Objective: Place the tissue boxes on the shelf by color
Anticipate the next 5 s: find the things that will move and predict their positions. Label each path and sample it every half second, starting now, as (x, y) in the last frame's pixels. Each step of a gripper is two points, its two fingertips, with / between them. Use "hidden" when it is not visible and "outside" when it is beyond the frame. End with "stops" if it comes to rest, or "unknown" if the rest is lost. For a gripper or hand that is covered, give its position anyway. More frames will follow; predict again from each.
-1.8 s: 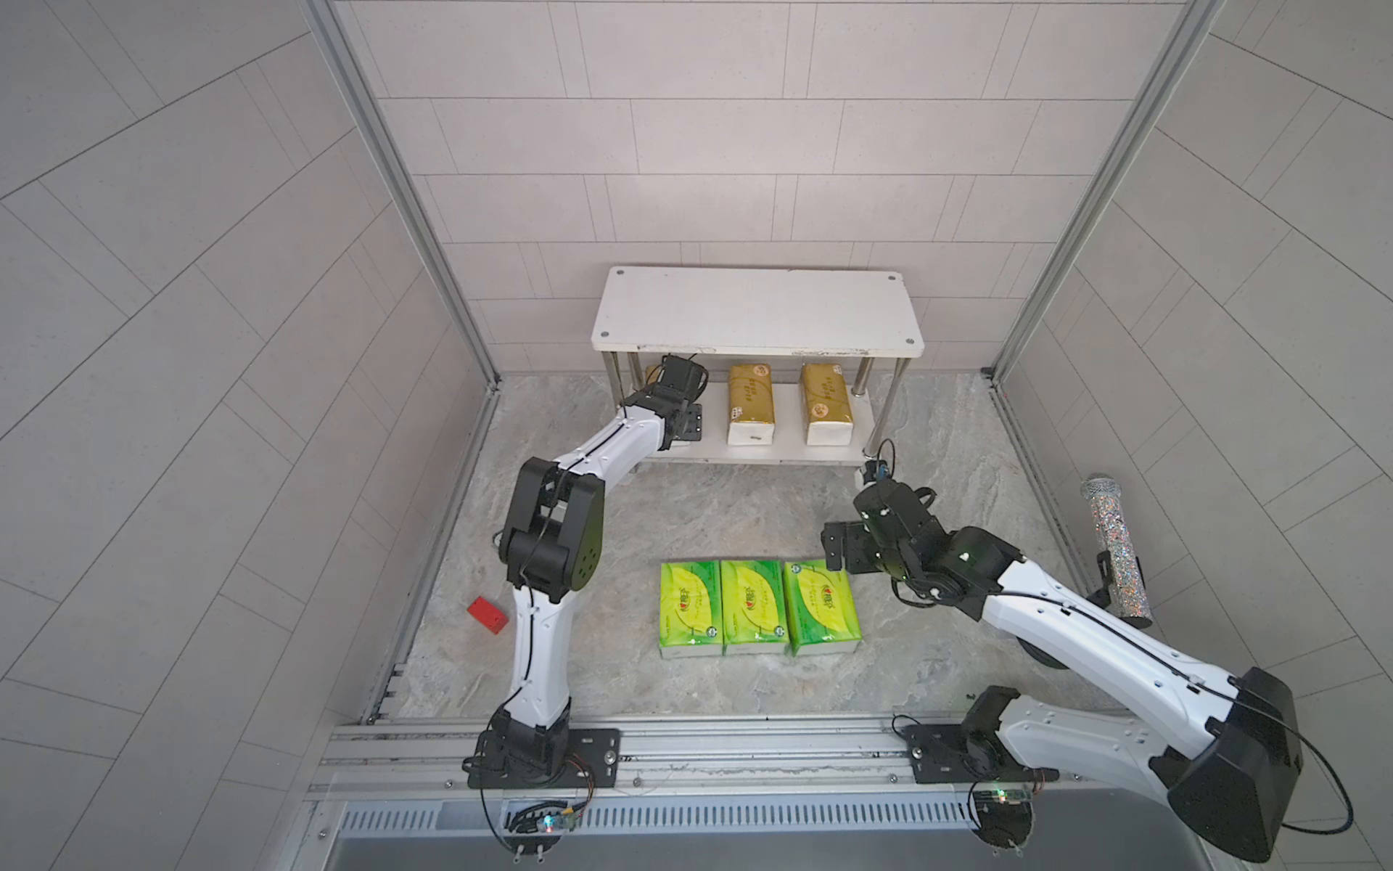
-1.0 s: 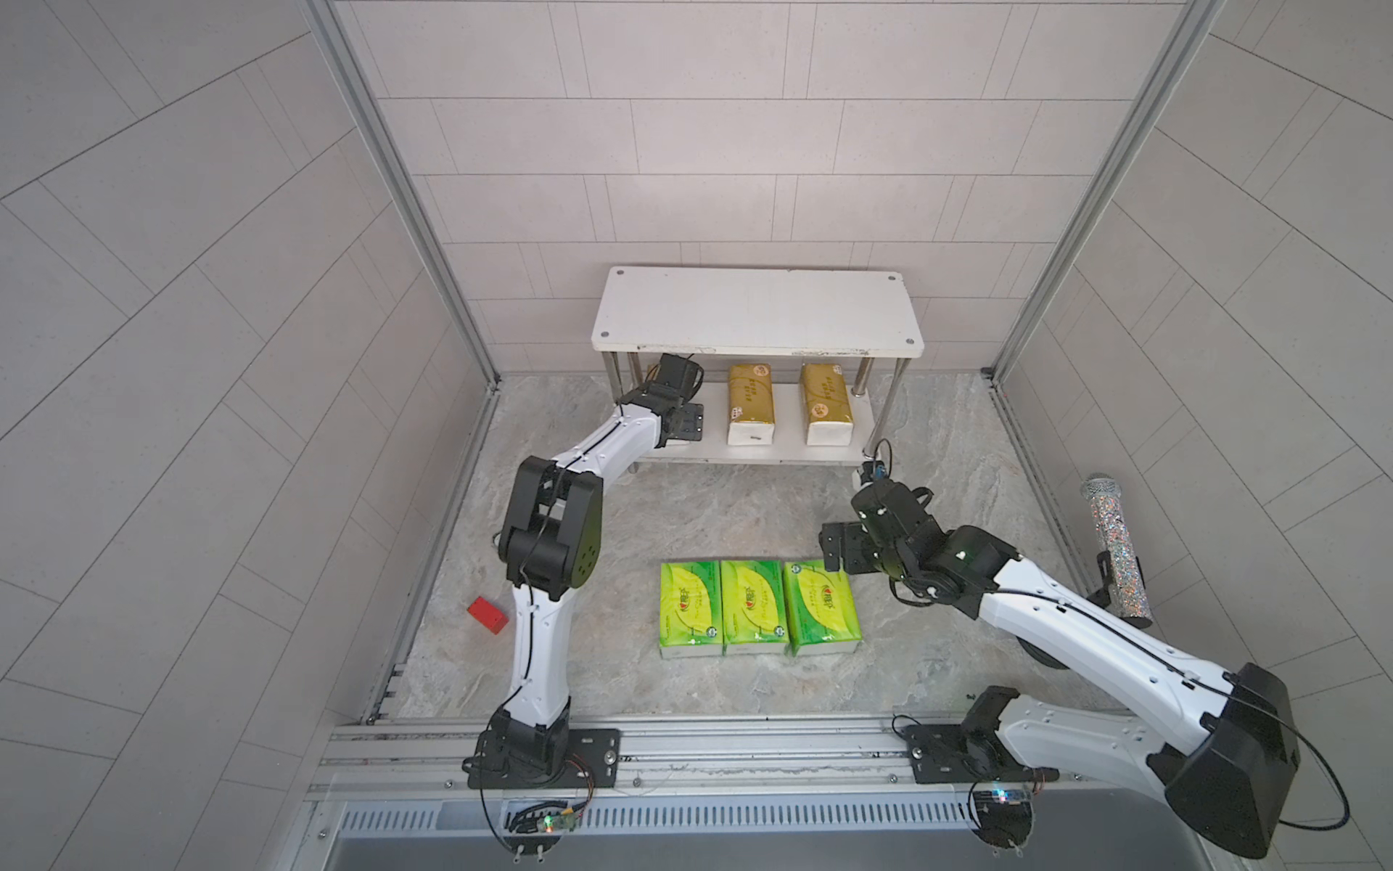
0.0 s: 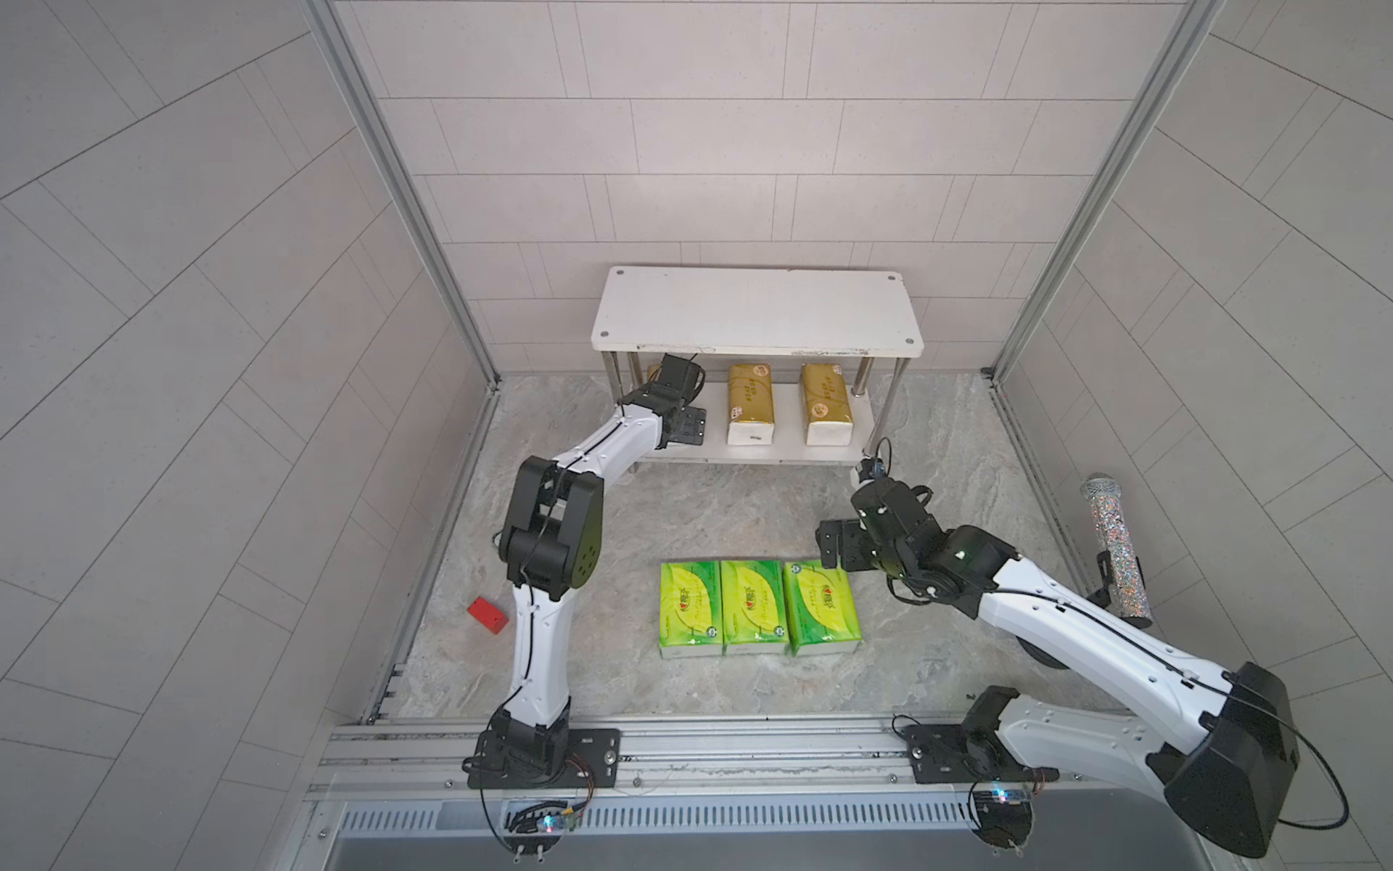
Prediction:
green tissue pack: (821, 608) (821, 608) (821, 608) (821, 608) (821, 608) (821, 608) (821, 608) (823, 593) (826, 575) (826, 558) (825, 551)
left gripper: (701, 418)/(699, 442) (701, 416)/(699, 440) (699, 421)/(697, 445) (700, 431)/(698, 455) (706, 475)/(704, 499) (692, 538)/(690, 560) (688, 554)/(686, 576) (720, 552)/(715, 575) (759, 548)/(752, 573) (792, 540)/(783, 566) (815, 542)/(806, 568)
right gripper: (818, 536)/(823, 562) (818, 536)/(823, 562) (818, 536)/(823, 562) (818, 536)/(823, 562) (824, 541)/(828, 567) (814, 584)/(822, 610) (814, 605)/(821, 631) (816, 595)/(827, 617) (819, 579)/(835, 596) (822, 556)/(839, 571) (840, 550)/(856, 565)

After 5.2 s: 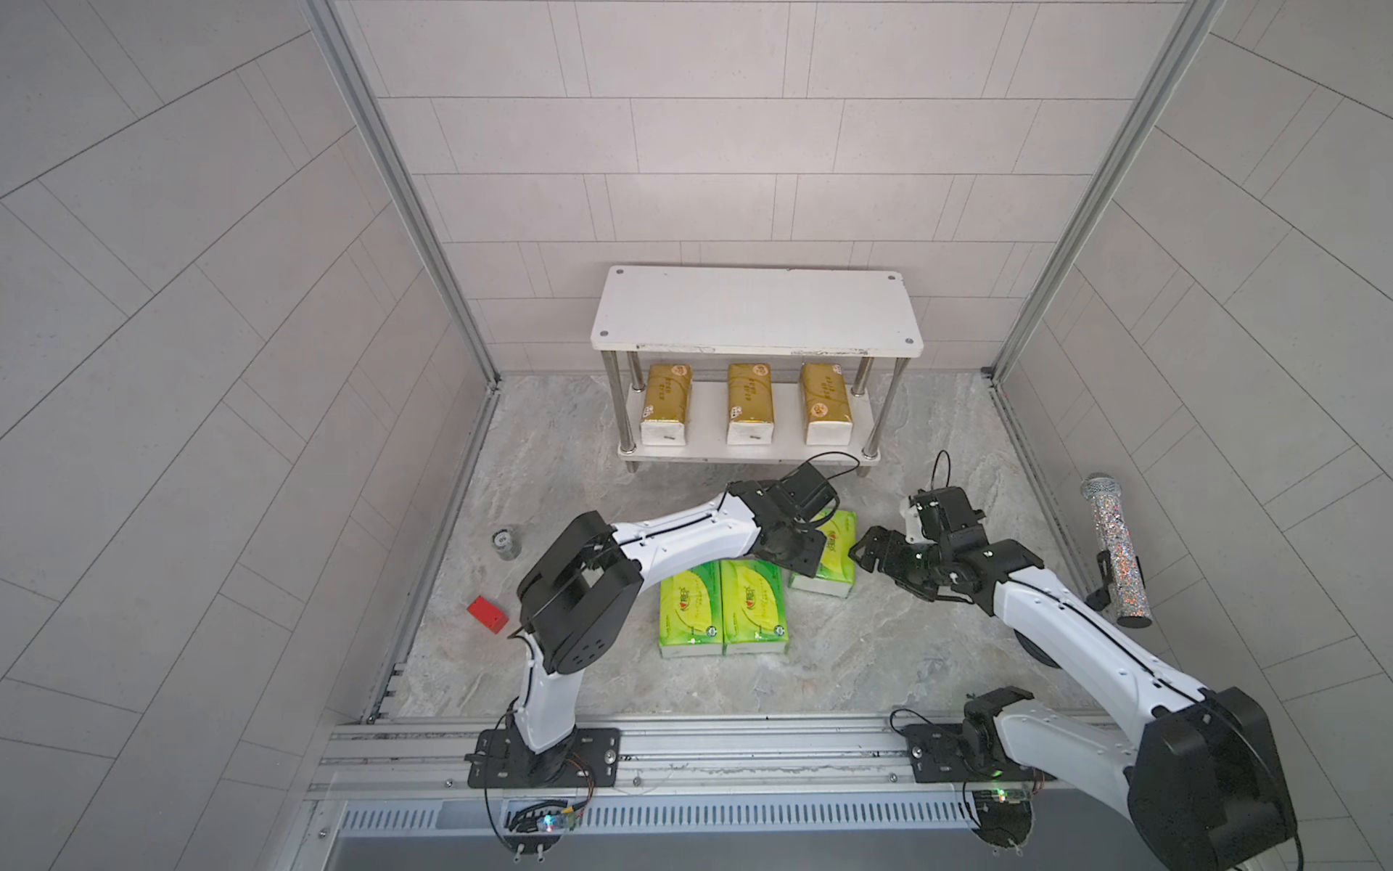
green tissue pack: (825, 551) (825, 553) (821, 551) (820, 550) (819, 549) (818, 548) (817, 544) (823, 529) (842, 460) (854, 374) (859, 334)
left gripper: (823, 547)/(814, 573) (821, 536)/(812, 562) (810, 536)/(801, 562) (807, 535)/(799, 560) (805, 534)/(796, 559) (803, 533)/(794, 557) (800, 530)/(791, 554) (782, 514)/(774, 538) (730, 487)/(726, 513) (721, 498)/(717, 524) (713, 509)/(709, 535)
right gripper: (851, 553)/(866, 568) (840, 555)/(858, 568) (829, 549)/(851, 562) (821, 543)/(847, 561) (814, 538)/(843, 560) (808, 533)/(840, 560) (813, 533)/(841, 558) (820, 521)/(846, 540) (836, 456)/(855, 471) (852, 369)/(867, 389) (857, 327)/(874, 347)

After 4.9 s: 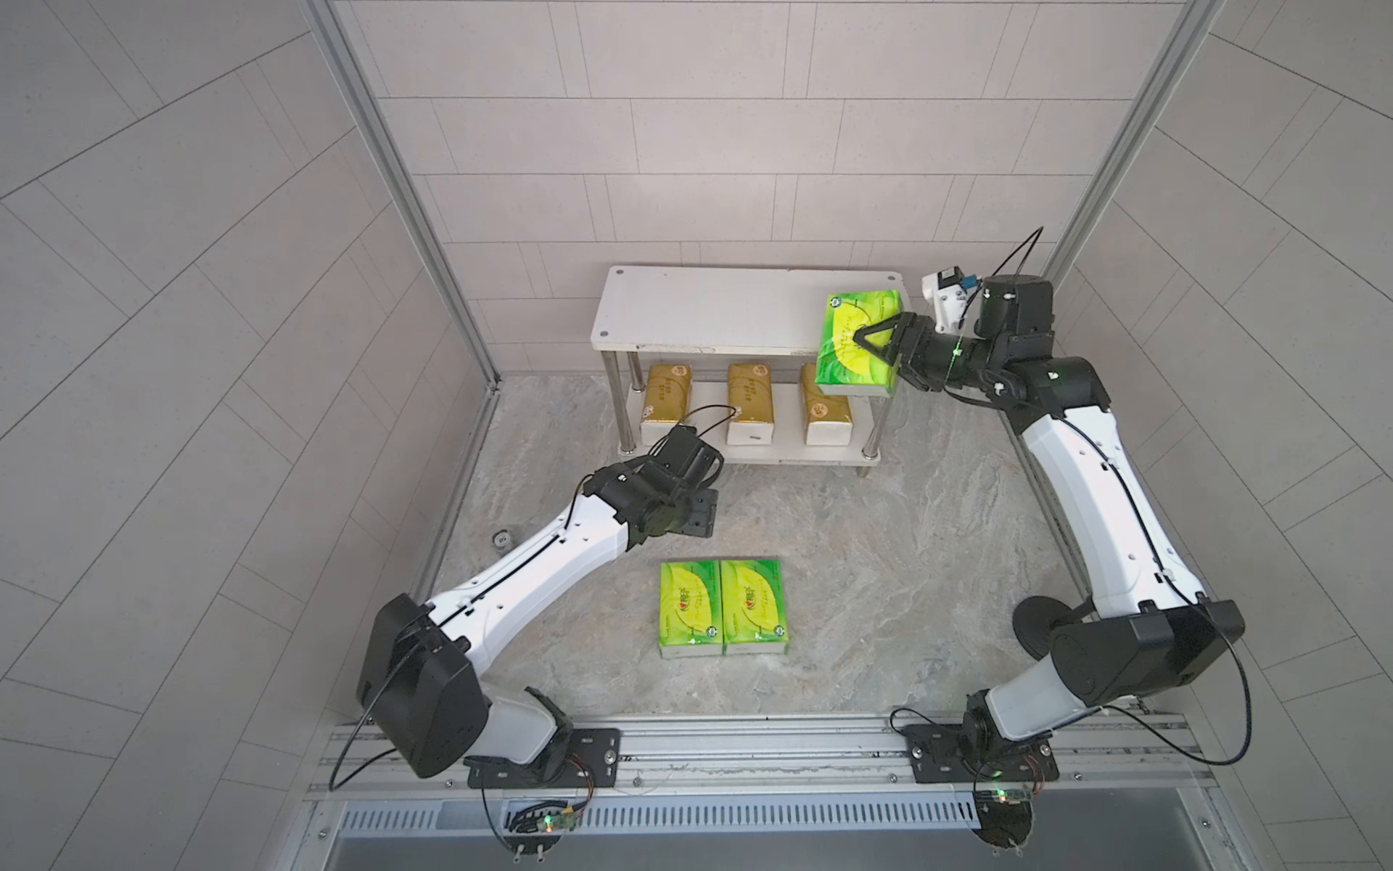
green tissue pack: (858, 342) (864, 305) (865, 307) (866, 309) (866, 314) (866, 314) (866, 314) (866, 314) (866, 308) (863, 302) (860, 297)
right gripper: (855, 335)/(873, 355) (864, 294)/(879, 316) (866, 298)/(882, 320) (867, 302)/(884, 323) (871, 307)/(886, 331) (879, 324)/(897, 351) (875, 355)/(895, 383) (871, 342)/(890, 370) (864, 337)/(883, 365) stops

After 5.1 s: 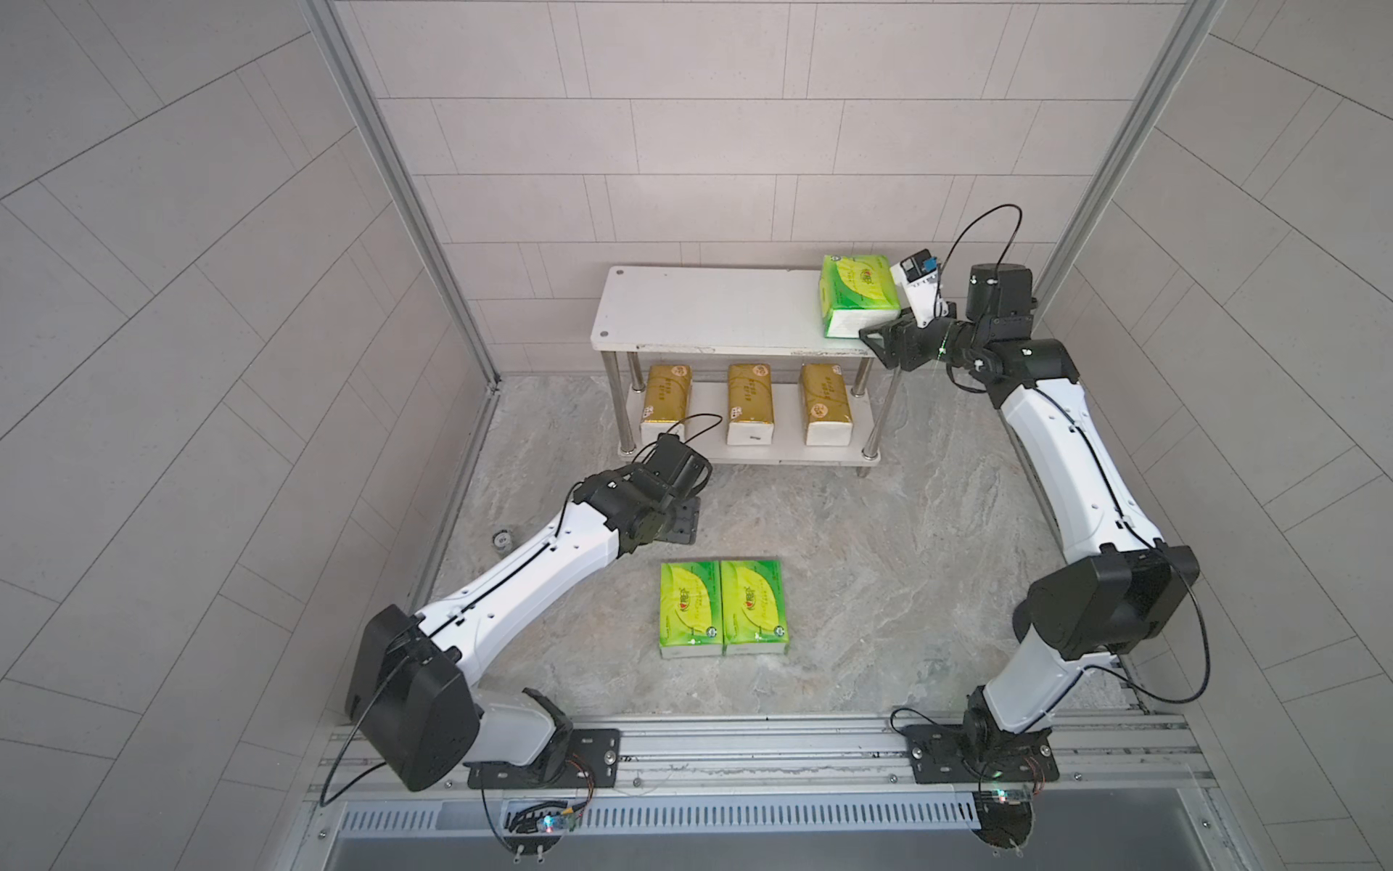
right gripper: (860, 331)/(881, 359) (857, 326)/(878, 354) (862, 323)/(884, 351) (862, 319)/(884, 347) (860, 318)/(882, 346) (860, 316)/(881, 346) (862, 314)/(883, 344) (862, 314)/(884, 344) (872, 321)/(893, 352) (872, 361)/(893, 390) (835, 483)/(855, 504)

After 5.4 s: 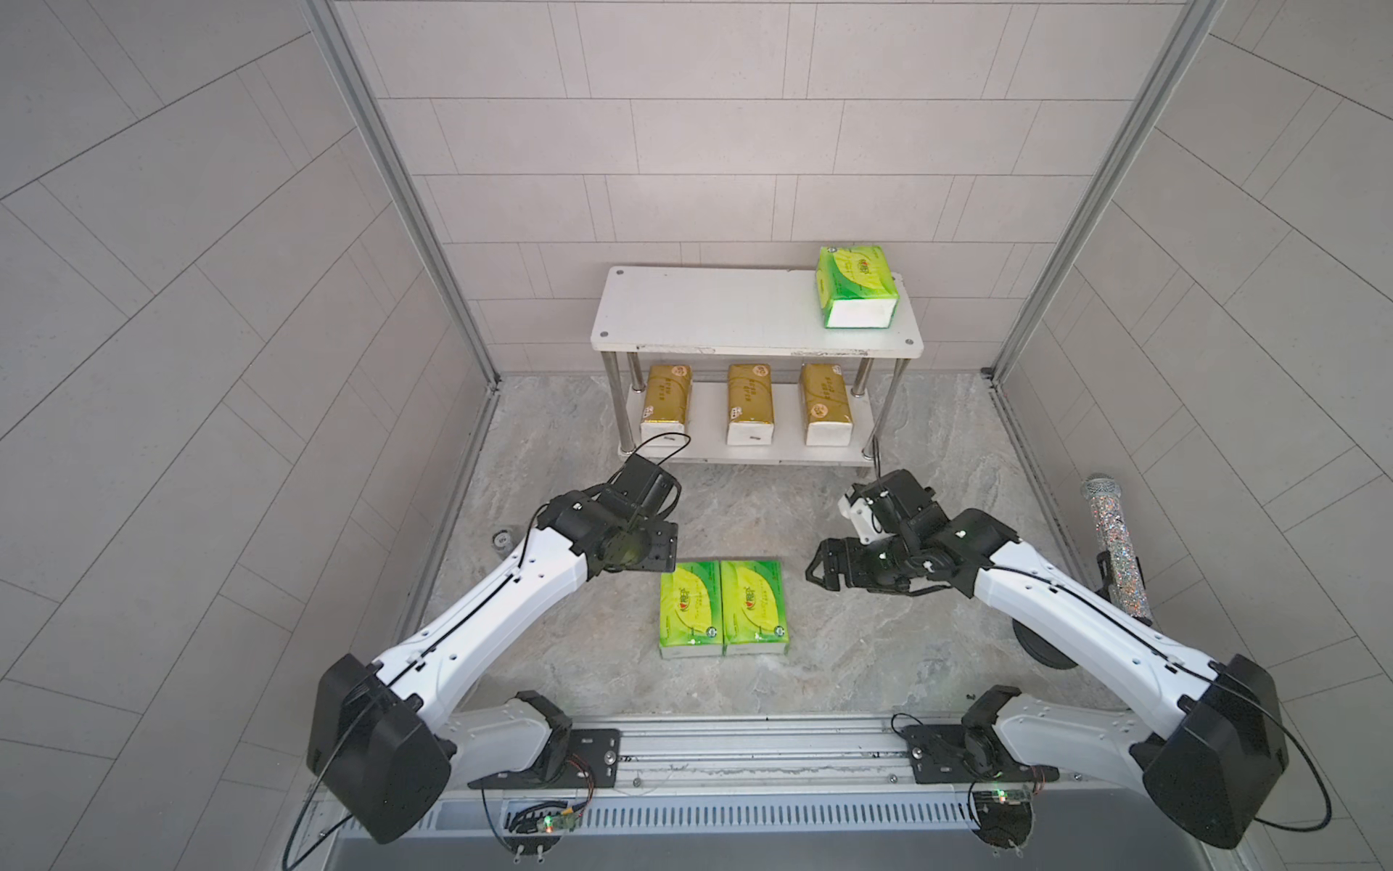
green tissue pack: (753, 605) (753, 605) (753, 605) (753, 605) (755, 605) (773, 599) (773, 590) (773, 590) (769, 578) (768, 570) (763, 563)
left gripper: (675, 540)/(670, 568) (693, 551)/(686, 578) (712, 562)/(703, 588) (744, 562)/(737, 588) (768, 600)/(759, 624) (792, 594)/(786, 618) (799, 551)/(792, 575) (790, 545)/(780, 571) (774, 536)/(765, 562) (765, 528)/(758, 554) (760, 522)/(754, 548)
right gripper: (808, 573)/(827, 588) (783, 579)/(803, 594) (761, 583)/(783, 596) (784, 543)/(802, 554) (827, 559)/(843, 570) (838, 568)/(855, 579) (840, 581)/(858, 592) (833, 634)/(854, 647) (812, 622)/(846, 642) (799, 592)/(831, 626) (774, 574)/(801, 611)

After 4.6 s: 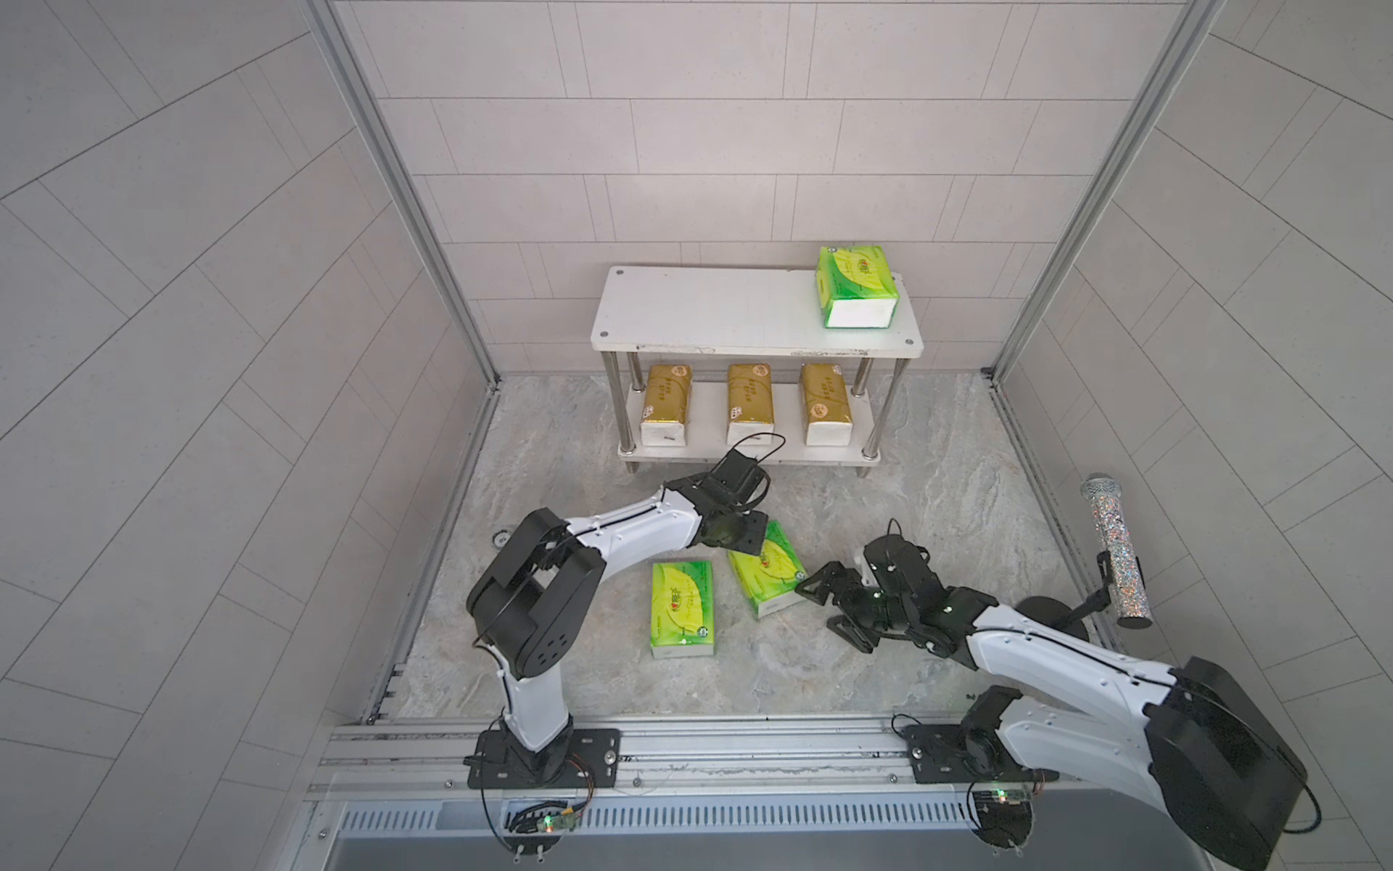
green tissue pack: (768, 568) (762, 562) (761, 535) (760, 508) (760, 481) (762, 398) (757, 333) (760, 293) (762, 290) (753, 298) (753, 300)
left gripper: (764, 527)/(757, 553) (760, 520)/(753, 547) (726, 502)/(723, 528) (693, 484)/(692, 510) (659, 466)/(662, 492) (639, 481)/(641, 509) (638, 493)/(641, 521) stops
right gripper: (797, 586)/(827, 623) (768, 571)/(794, 608) (769, 544)/(793, 578) (770, 518)/(792, 548) (770, 492)/(790, 518) (768, 413)/(784, 440) (754, 346)/(762, 375) (751, 305)/(753, 334) (753, 295)/(751, 326) (748, 297)/(746, 326) (742, 285)/(740, 324)

